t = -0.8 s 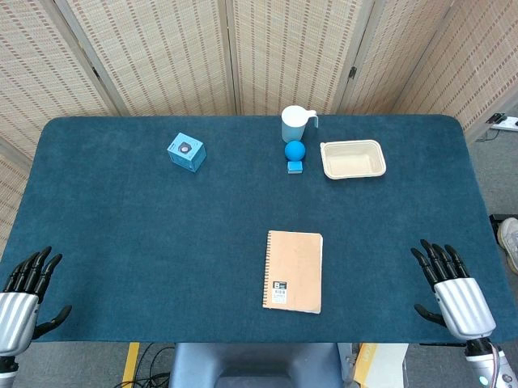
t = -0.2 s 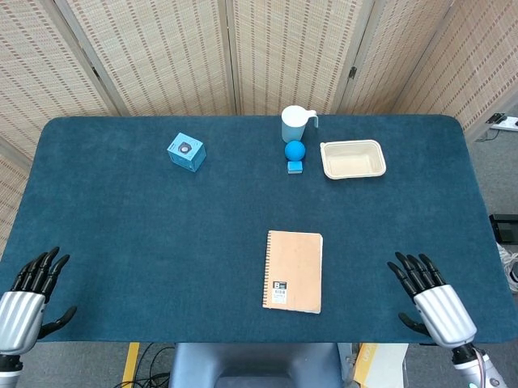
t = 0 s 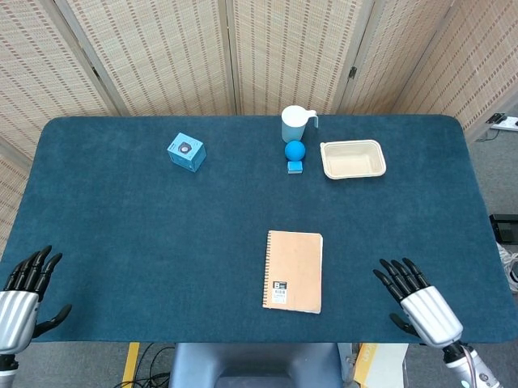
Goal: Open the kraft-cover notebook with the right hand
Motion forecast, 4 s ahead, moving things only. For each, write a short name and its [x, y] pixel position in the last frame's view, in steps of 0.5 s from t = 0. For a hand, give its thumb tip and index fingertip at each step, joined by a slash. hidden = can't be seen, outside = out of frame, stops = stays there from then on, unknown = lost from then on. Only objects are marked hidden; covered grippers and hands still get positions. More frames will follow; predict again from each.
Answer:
kraft-cover spiral notebook: [293, 272] [293, 272] [293, 272] [293, 272] [293, 272] [290, 270] [286, 269] [274, 267] [261, 265]
left robot hand: [71, 306]/[61, 254] [64, 304]/[52, 251] [59, 302]/[45, 251] [56, 302]/[40, 251] [52, 303]/[34, 251] [46, 302]/[25, 251] [32, 302]/[11, 252] [10, 305]/[0, 255] [2, 308]/[0, 258]
right robot hand: [390, 314]/[374, 271] [358, 306]/[340, 269] [337, 303]/[317, 269] [327, 299]/[307, 266] [321, 296]/[300, 264] [307, 293]/[282, 259] [279, 285]/[253, 253] [246, 275]/[221, 245] [236, 274]/[210, 242]

